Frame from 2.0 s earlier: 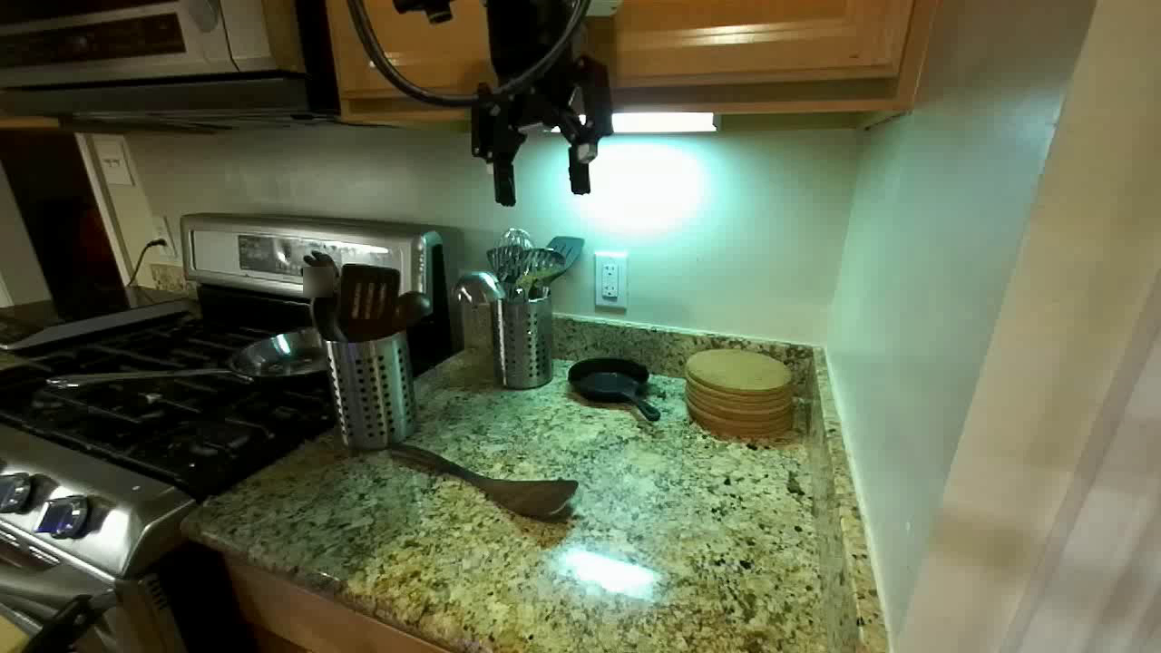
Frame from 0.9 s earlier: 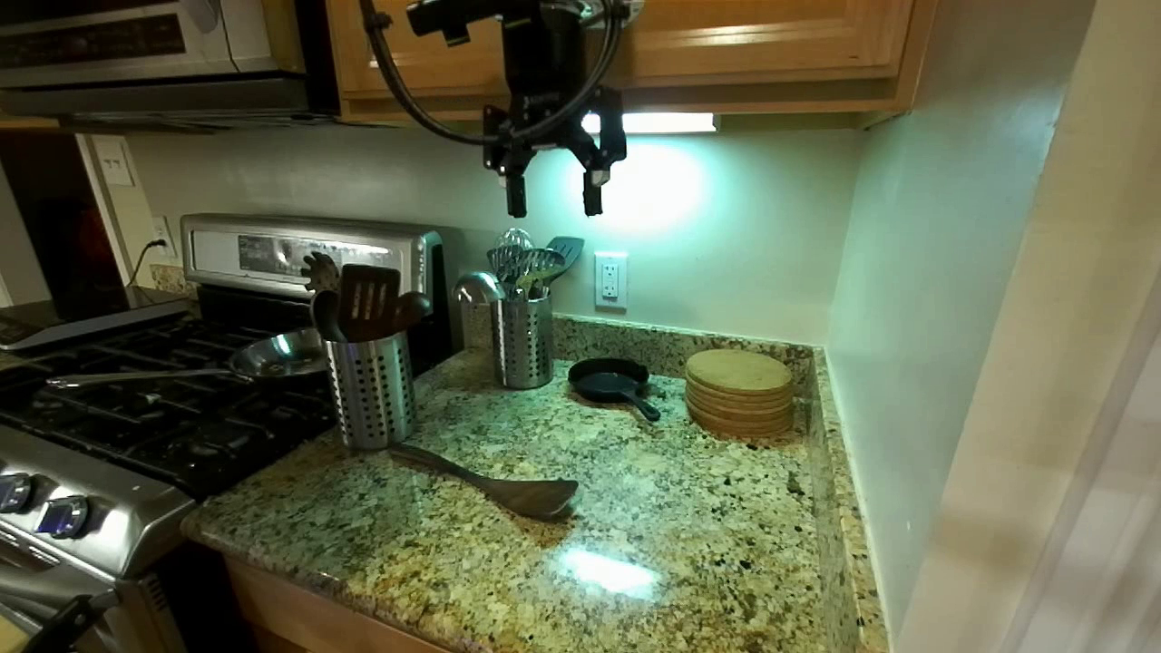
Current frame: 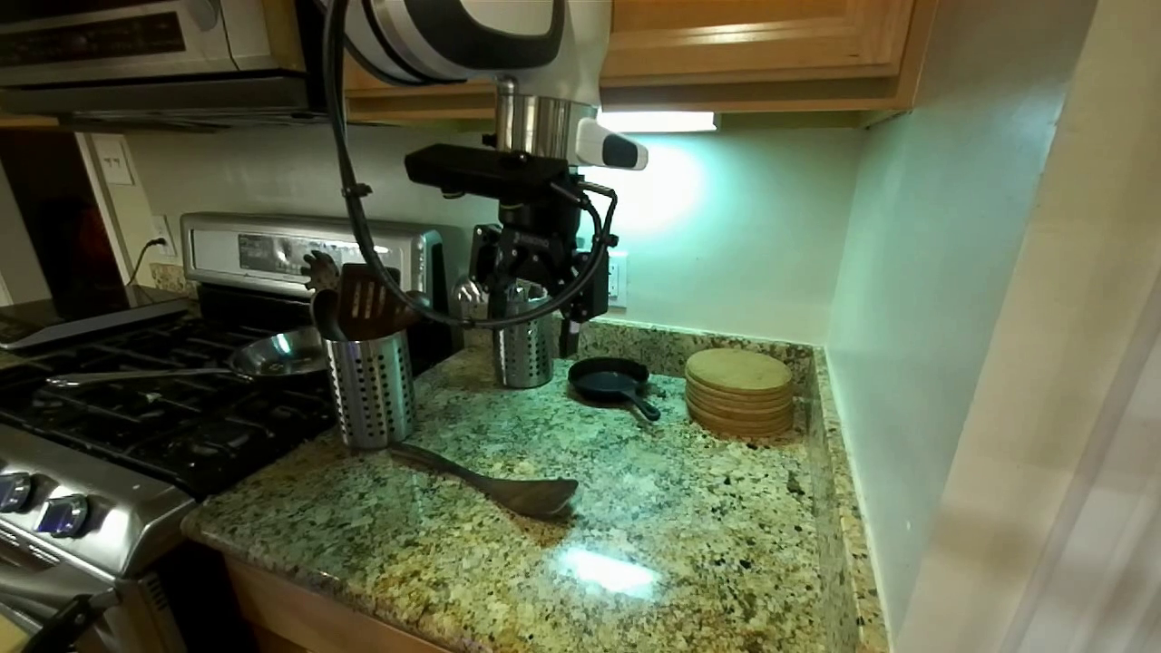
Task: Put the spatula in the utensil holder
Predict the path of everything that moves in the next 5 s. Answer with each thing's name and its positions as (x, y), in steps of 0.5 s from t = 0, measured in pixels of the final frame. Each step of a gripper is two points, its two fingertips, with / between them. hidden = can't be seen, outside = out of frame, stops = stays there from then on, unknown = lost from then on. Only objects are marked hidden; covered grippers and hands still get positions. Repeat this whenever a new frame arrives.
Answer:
gripper: (564, 353)/(499, 329) (564, 357)/(500, 332) (579, 411)/(522, 375) (597, 453)/(538, 415) (592, 460)/(534, 421) (596, 488)/(542, 447) (601, 501)/(550, 458) (590, 516)/(541, 474) (584, 513)/(545, 479) (579, 519)/(530, 474) (574, 520)/(527, 478)

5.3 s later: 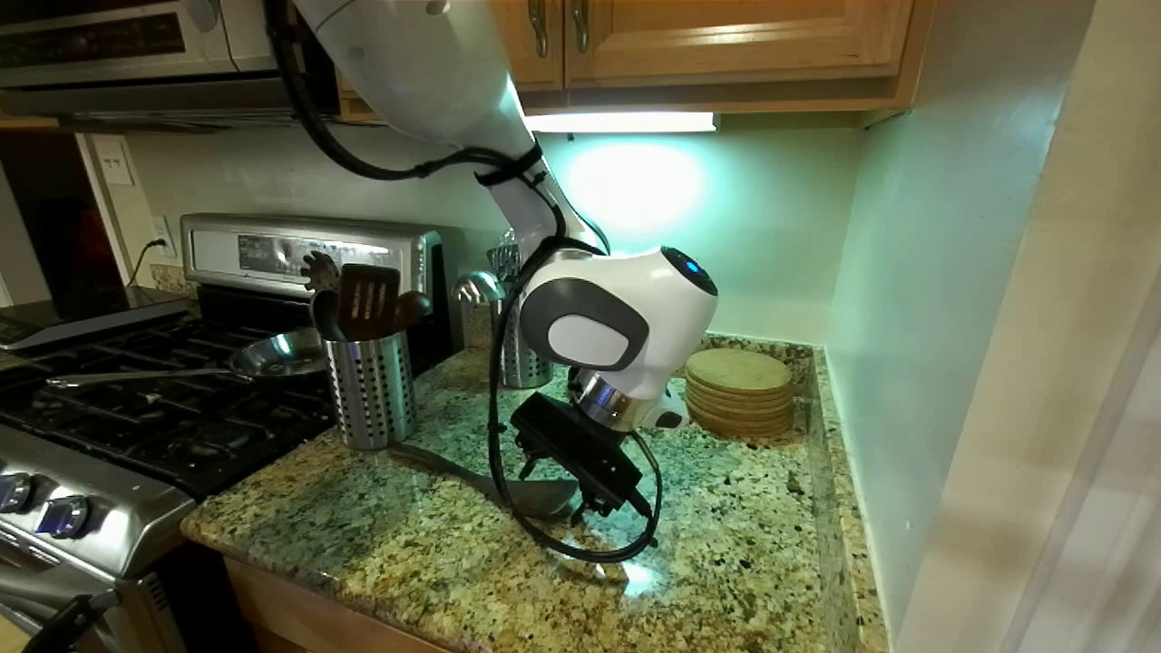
wooden spatula: (493, 484) (483, 483) (473, 482) (472, 475) (513, 448) (553, 421) (614, 389) (650, 373) (653, 372) (655, 355) (628, 279)
gripper: (573, 518)/(527, 478) (559, 512)/(524, 482) (544, 501)/(529, 488) (545, 493)/(532, 481) (567, 470)/(554, 459) (606, 410)/(597, 404) (658, 337)/(651, 334) (665, 310)/(659, 311) (663, 311)/(657, 311) (662, 300)/(657, 301) (632, 213)/(626, 215)

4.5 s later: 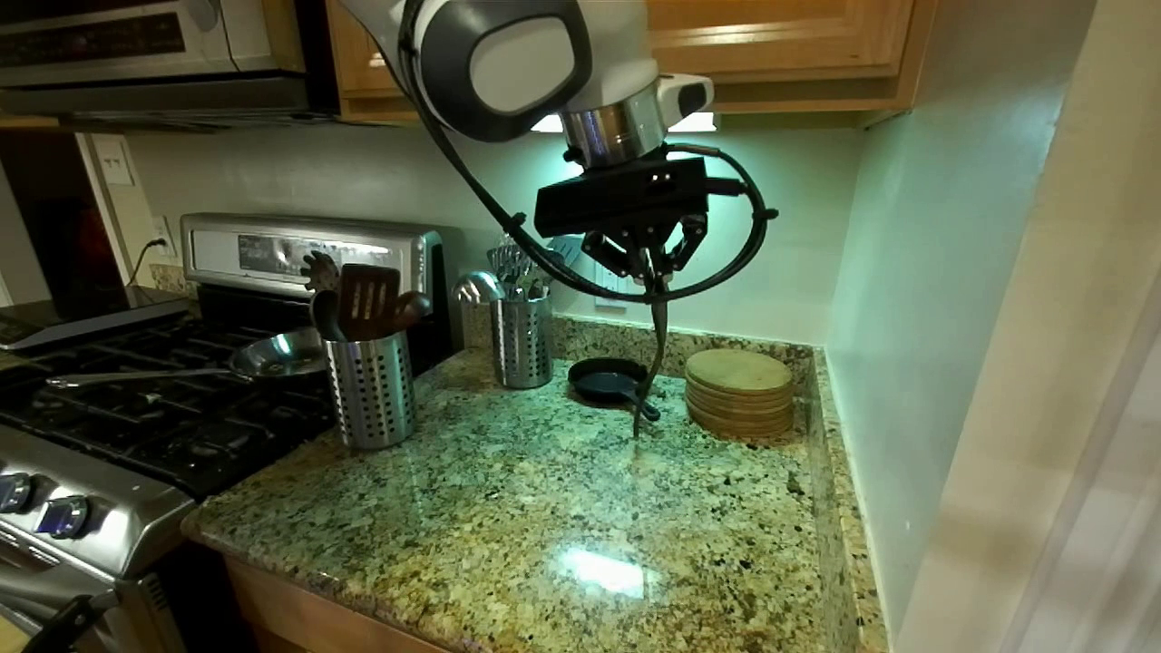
wooden spatula: (655, 354) (626, 274) (613, 244) (600, 239) (586, 242) (549, 226) (499, 184) (461, 111) (404, 96) (367, 102) (354, 133)
gripper: (662, 296)/(657, 297) (627, 207)/(621, 209) (595, 152)/(589, 156) (567, 153)/(562, 157) (565, 161)/(560, 165) (533, 157)/(528, 161) (485, 87)/(481, 90) (439, 19)/(435, 22) outside outside/(321, 1) (310, 29)/(307, 31)

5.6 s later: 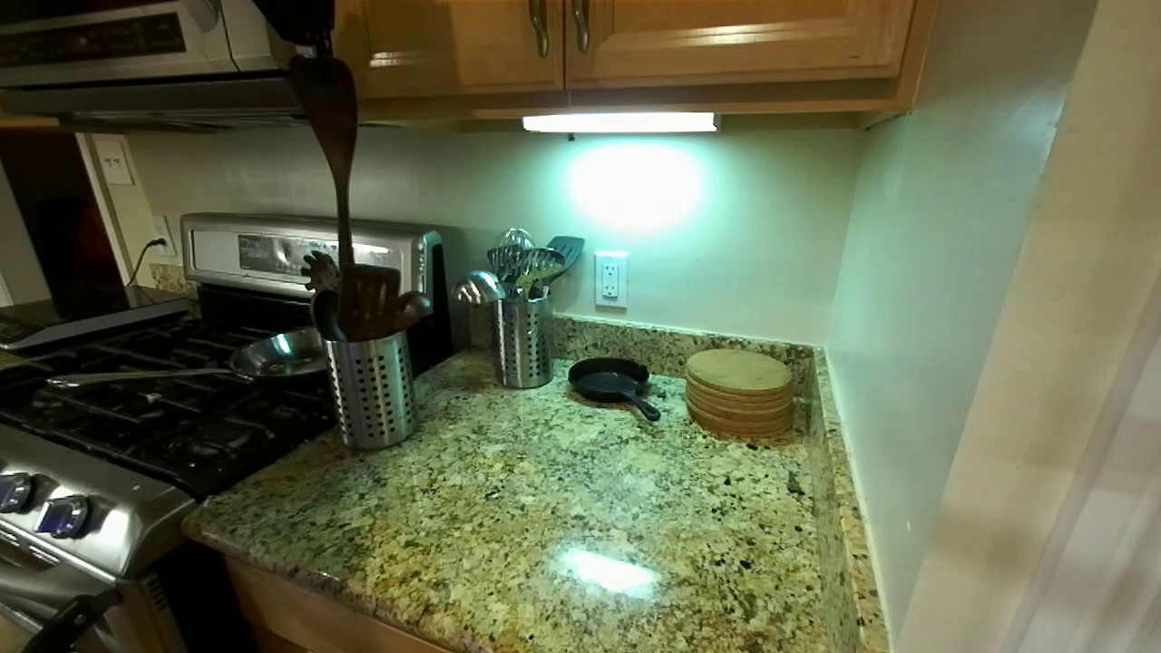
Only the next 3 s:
wooden spatula: (337, 170) (352, 196) (354, 230) (355, 268) (357, 302) (358, 315) (359, 325)
gripper: (323, 76)/(320, 78) (341, 101)/(339, 103) (340, 142)/(338, 144) (344, 181)/(342, 183) (347, 225)/(345, 227) (348, 245)/(341, 252) (358, 216)/(337, 237)

